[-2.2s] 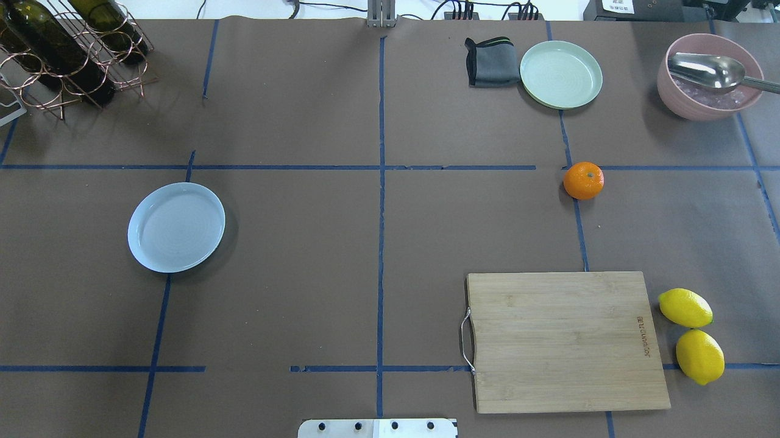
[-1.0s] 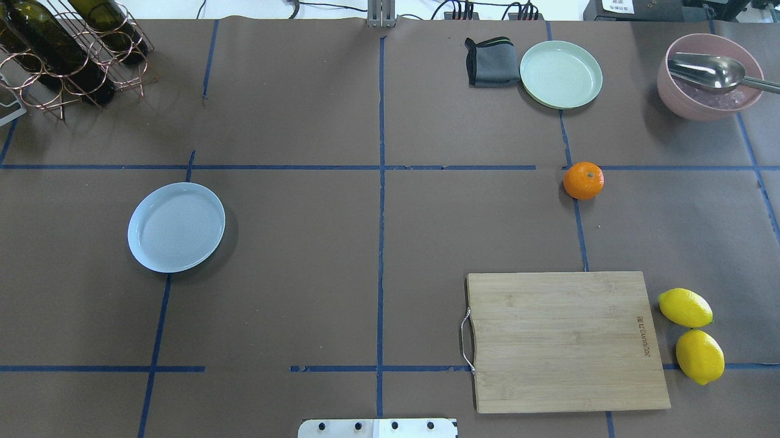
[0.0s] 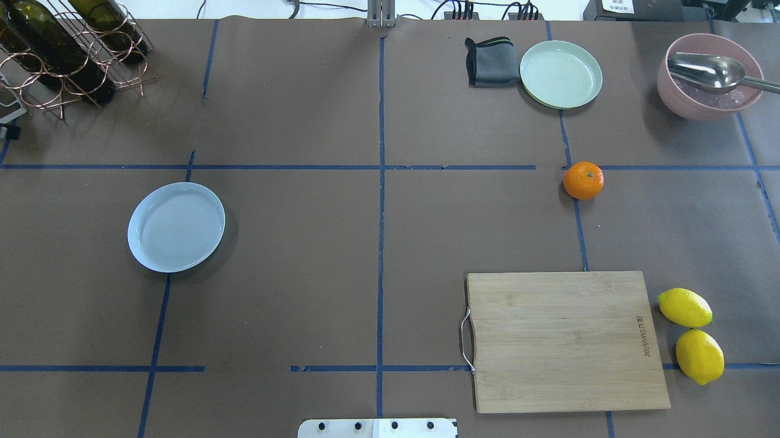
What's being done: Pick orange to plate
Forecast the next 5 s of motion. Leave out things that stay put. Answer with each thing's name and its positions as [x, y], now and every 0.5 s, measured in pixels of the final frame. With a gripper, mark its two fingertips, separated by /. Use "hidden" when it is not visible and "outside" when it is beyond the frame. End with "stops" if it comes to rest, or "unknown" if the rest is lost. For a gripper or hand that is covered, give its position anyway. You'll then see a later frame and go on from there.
light blue plate: [177, 227] [177, 227] [177, 227] [177, 227] [176, 227] [191, 222] [248, 205] [338, 197] [384, 215] stops
robot's left gripper: [31, 147]/[72, 159] [92, 197]/[134, 201] [106, 214]/[144, 217] [118, 224]/[147, 226] [132, 228]/[145, 229] [148, 222]/[150, 222] [197, 194]/[198, 194] [302, 194]/[303, 193] [339, 214]/[340, 214] [332, 218]/[346, 217] [270, 183]/[310, 187]

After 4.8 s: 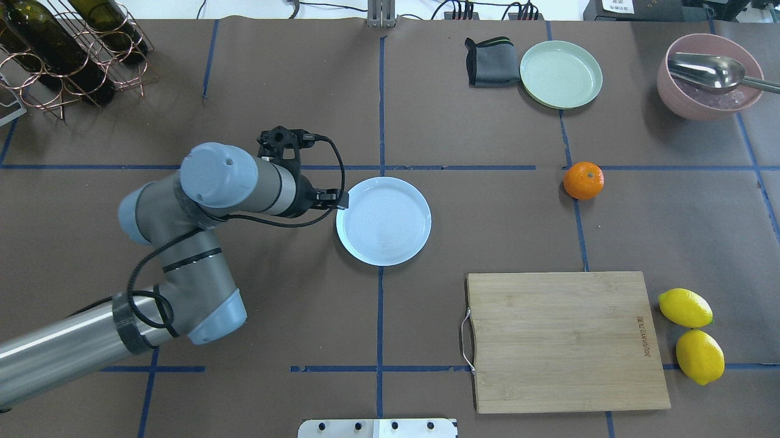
orange: [584, 180] [584, 180] [584, 180] [584, 180] [584, 180] [584, 180] [584, 180] [584, 180] [581, 179] [548, 179] [472, 188]
robot's left gripper: [307, 204]/[339, 204] [183, 127]/[229, 140] outside/[4, 88] outside outside outside outside stops
robot's right gripper: outside outside [760, 143]/outside [740, 144]/outside [704, 151]/[745, 135] [644, 160]/[686, 146] [577, 168]/[618, 156] [561, 174]/[600, 162] [560, 186]/[598, 173] [540, 178]/[571, 168] [444, 169]/[478, 165]

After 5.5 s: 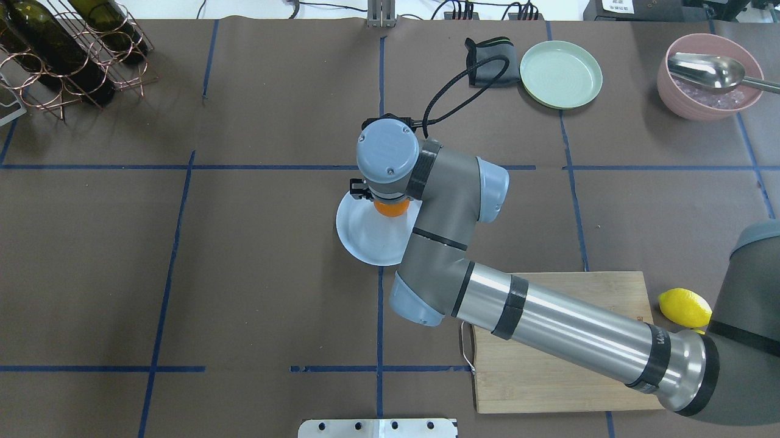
robot's right gripper: [375, 194]/[410, 193] [370, 210]/[405, 209] [362, 210]/[405, 209] [380, 174]/[427, 170] [516, 113]/[562, 99] [706, 96]/[748, 72] outside outside outside outside outside

